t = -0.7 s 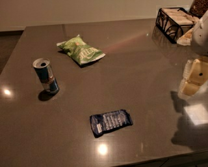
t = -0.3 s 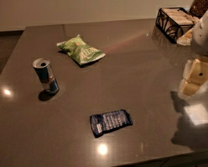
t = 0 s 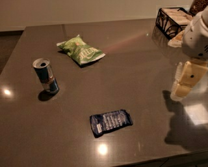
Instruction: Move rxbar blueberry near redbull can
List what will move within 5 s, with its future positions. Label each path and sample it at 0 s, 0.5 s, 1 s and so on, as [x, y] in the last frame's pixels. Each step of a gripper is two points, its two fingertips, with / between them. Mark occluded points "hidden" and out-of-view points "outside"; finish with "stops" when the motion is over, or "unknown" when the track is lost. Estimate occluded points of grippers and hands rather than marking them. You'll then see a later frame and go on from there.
dark blue rxbar blueberry bar: [111, 123] [111, 123] [111, 123] [111, 123] [111, 123] [111, 123] [111, 123] [109, 118] [106, 113] [99, 105] [84, 91]
robot gripper: [175, 99]/[169, 44] [158, 112]/[146, 57] [147, 121]/[133, 67] [141, 129]/[125, 75] [134, 139]/[117, 85] [128, 140]/[113, 95] [122, 141]/[109, 105] [118, 132]/[107, 103] [113, 123]/[105, 100] [105, 112]/[99, 95] [88, 98]/[84, 82]

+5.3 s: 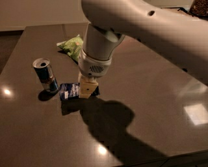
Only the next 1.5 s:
dark blue rxbar blueberry bar: [79, 91] [77, 92] [76, 93] [75, 94]
robot gripper: [84, 98]/[80, 82] [81, 98]/[78, 83] [79, 99]/[76, 84] [78, 100]/[75, 85]

